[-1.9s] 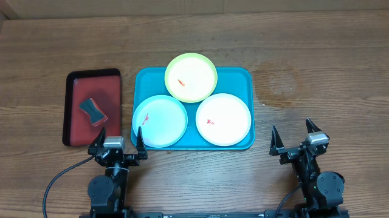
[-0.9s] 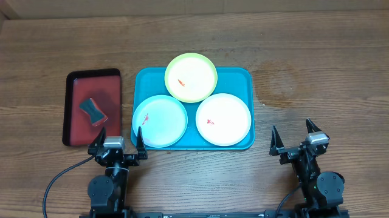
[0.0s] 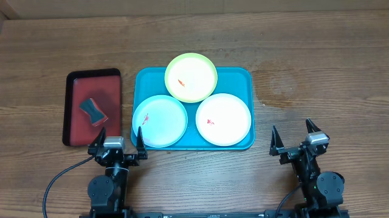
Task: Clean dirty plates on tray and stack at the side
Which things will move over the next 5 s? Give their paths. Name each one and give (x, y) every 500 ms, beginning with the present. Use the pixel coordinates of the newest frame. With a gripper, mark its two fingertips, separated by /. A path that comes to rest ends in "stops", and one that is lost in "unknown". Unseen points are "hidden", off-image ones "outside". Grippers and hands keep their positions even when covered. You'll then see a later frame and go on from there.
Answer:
robot's left gripper: (105, 129)/(138, 128) (106, 119)/(143, 125) (87, 132)/(137, 143) (107, 72)/(144, 82) (97, 61)/(130, 60) (75, 89)/(104, 75) (81, 99)/(106, 85) (76, 110)/(98, 92) (79, 112)/(100, 94) (83, 112)/(98, 100) (87, 109)/(96, 102)

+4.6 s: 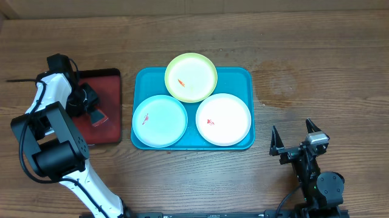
red and dark green sponge: (94, 112) (94, 112) (94, 112) (94, 112) (93, 111) (93, 112) (94, 113) (92, 109) (83, 97) (75, 85) (75, 87)
robot's left gripper: (85, 110)/(95, 103) (84, 115)/(102, 101) (94, 121)/(104, 113) (90, 118)/(110, 101) (87, 105)/(92, 101) (82, 122)/(103, 105) (97, 117)/(98, 117) (87, 122)/(109, 105) (93, 111)/(94, 111) (77, 84)/(77, 84) (89, 102)/(89, 102)

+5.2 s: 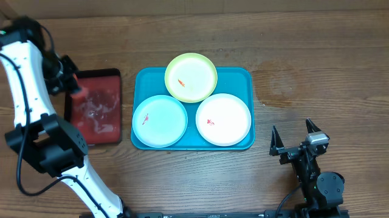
red and dark green sponge: (75, 87) (93, 98) (115, 105) (139, 112) (162, 119) (162, 123) stops
robot's left gripper: (77, 87)/(77, 87) (94, 99)/(94, 99) (85, 74)/(86, 74) (157, 98)/(157, 98) (165, 119)/(165, 119) (148, 115)/(168, 113) (128, 87)/(159, 82) (130, 86)/(161, 80) stops
robot's right gripper: (274, 126)/(305, 120) (273, 126)/(305, 120) (274, 126)/(305, 120) (273, 126)/(305, 120) (274, 126)/(305, 120) (273, 126)/(305, 120) (273, 126)/(305, 120) (268, 135)/(297, 115) (282, 104)/(318, 91) (232, 70)/(252, 58) (205, 74)/(217, 72)

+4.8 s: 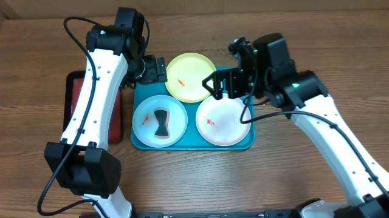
robot's left gripper: (131, 85)/(163, 79) (131, 85)/(163, 78) (132, 85)/(163, 78) (132, 84)/(163, 77) (132, 85)/(163, 78) (146, 104)/(160, 101) (152, 120)/(169, 117) (158, 124)/(166, 123) (157, 124)/(160, 123) (161, 118)/(161, 118) (153, 116)/(153, 116)
robot's right gripper: (204, 83)/(229, 79) (194, 84)/(203, 83) (185, 101)/(193, 100) (183, 108)/(191, 108) (184, 115)/(191, 115) (186, 116)/(189, 116) (186, 115)/(188, 115) (185, 115)/(188, 115) (186, 118)/(191, 118) stops

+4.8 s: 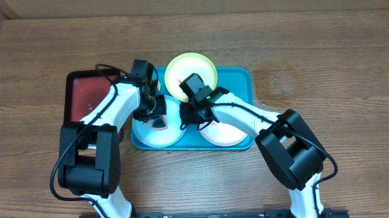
red and dark green sponge: (158, 119) (158, 119) (158, 120) (157, 120) (141, 126) (154, 112) (145, 127) (130, 104) (106, 97) (83, 99) (83, 98)
light blue plate: (160, 121) (160, 121) (159, 122) (159, 122) (159, 122) (159, 122) (159, 122) (158, 123) (161, 108) (164, 89) (164, 87)
robot's left gripper: (158, 115)/(158, 115) (143, 120)/(143, 120) (161, 107)/(162, 107) (153, 117)/(153, 117) (134, 122)/(134, 122) (155, 108)/(155, 108) (138, 124)/(138, 124) (124, 109)/(124, 109) (94, 82)/(95, 82) (78, 94)/(78, 94) (78, 91)/(78, 91)
robot's right gripper: (185, 119)/(188, 119) (185, 119)/(188, 119) (186, 118)/(187, 118) (186, 118)/(186, 118) (186, 118)/(186, 118) (186, 118)/(186, 118) (186, 118)/(186, 118) (185, 118)/(185, 118) (184, 109)/(184, 109) (192, 76)/(192, 76) (184, 72)/(184, 72)

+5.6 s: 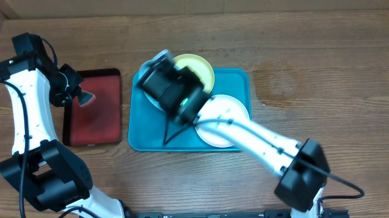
red and dark green sponge: (84, 97) (84, 97) (84, 97) (84, 97) (84, 97) (84, 97) (86, 96) (90, 95) (102, 92) (108, 96) (105, 104)
light blue plate: (163, 86) (222, 80) (281, 74) (280, 81) stops
yellow-green plate: (188, 79) (188, 79) (188, 79) (188, 79) (188, 79) (188, 79) (182, 82) (162, 96) (158, 101) (162, 103) (167, 102)
robot's left gripper: (78, 92)/(78, 91) (79, 92)/(79, 92) (79, 92)/(79, 92) (79, 92)/(79, 92) (79, 92)/(79, 92) (79, 92)/(79, 92) (81, 90)/(81, 90) (83, 89)/(84, 88) (97, 85)/(97, 85) (100, 85)/(100, 85) (101, 102)/(101, 102)
robot's right gripper: (190, 74)/(190, 74) (270, 69)/(270, 69) (311, 83)/(311, 83) (300, 86)/(308, 91) (231, 58)/(250, 57) (207, 69)/(222, 65) (202, 73)/(206, 72) (185, 90)/(188, 90) (180, 94)/(185, 93) (189, 96)/(189, 96) (193, 95)/(193, 95)

